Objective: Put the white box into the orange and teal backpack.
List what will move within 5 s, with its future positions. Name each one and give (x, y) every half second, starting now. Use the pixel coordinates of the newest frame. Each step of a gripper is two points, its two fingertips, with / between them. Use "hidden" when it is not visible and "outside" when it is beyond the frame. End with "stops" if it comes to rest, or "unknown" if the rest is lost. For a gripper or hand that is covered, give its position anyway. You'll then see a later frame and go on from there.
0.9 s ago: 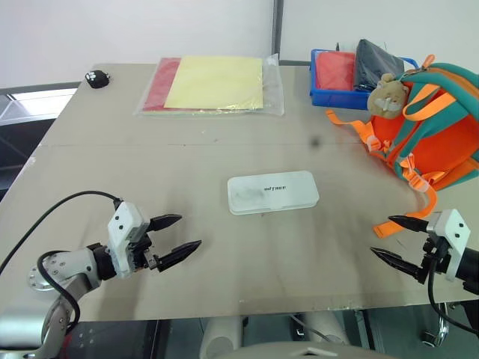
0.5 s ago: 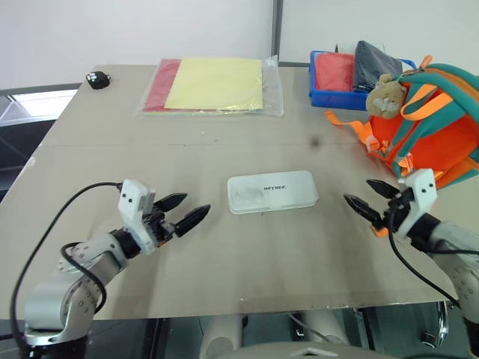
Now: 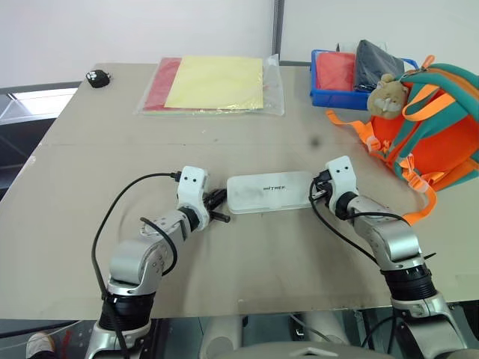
white plastic box: (272, 192) (275, 216) (267, 217) (252, 216) (255, 212) (254, 180) (251, 158) (204, 127) (204, 138) (244, 144) hidden
orange and teal backpack: (436, 126) (436, 126) (436, 126) (436, 126) (436, 126) (435, 124) (433, 121) (337, 130) (323, 140) (327, 135) (319, 141)
tan plush keychain: (387, 99) (387, 99) (387, 99) (387, 99) (387, 99) (386, 96) (384, 91) (266, 107) (283, 165) (289, 163) (271, 167)
left gripper: (227, 189)/(230, 193) (212, 215)/(225, 220) (222, 218)/(226, 216) (236, 215)/(239, 211) (242, 213)/(246, 210) (243, 184)/(246, 181) (242, 163)/(244, 160) (199, 135)/(202, 132) (194, 147)/(199, 147) (229, 148)/(238, 156) (269, 137)/(275, 144)
right gripper: (314, 180)/(311, 191) (323, 200)/(322, 206) (313, 200)/(312, 205) (298, 196)/(298, 202) (332, 175)/(315, 187) (389, 137)/(362, 148) (392, 115)/(381, 128) (290, 128)/(286, 130) (318, 159)/(315, 162) (314, 149)/(311, 151) (308, 157)/(304, 160)

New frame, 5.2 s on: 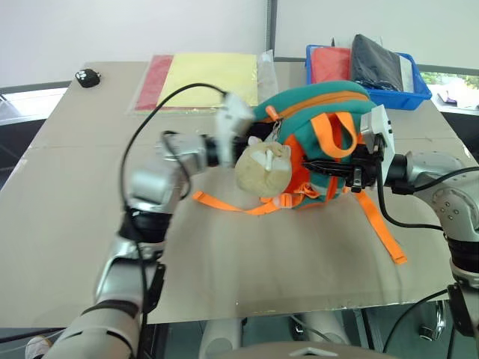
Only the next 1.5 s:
orange and teal backpack: (315, 143) (319, 142) (317, 131) (312, 116)
tan plush keychain: (263, 169) (278, 158) (264, 162) (231, 174)
left gripper: (284, 132)/(290, 139) (288, 162)/(295, 160) (274, 169)/(279, 165) (238, 182)/(240, 178)
right gripper: (305, 161)/(302, 164) (307, 159)/(304, 163) (322, 142)/(319, 145) (344, 112)/(342, 115)

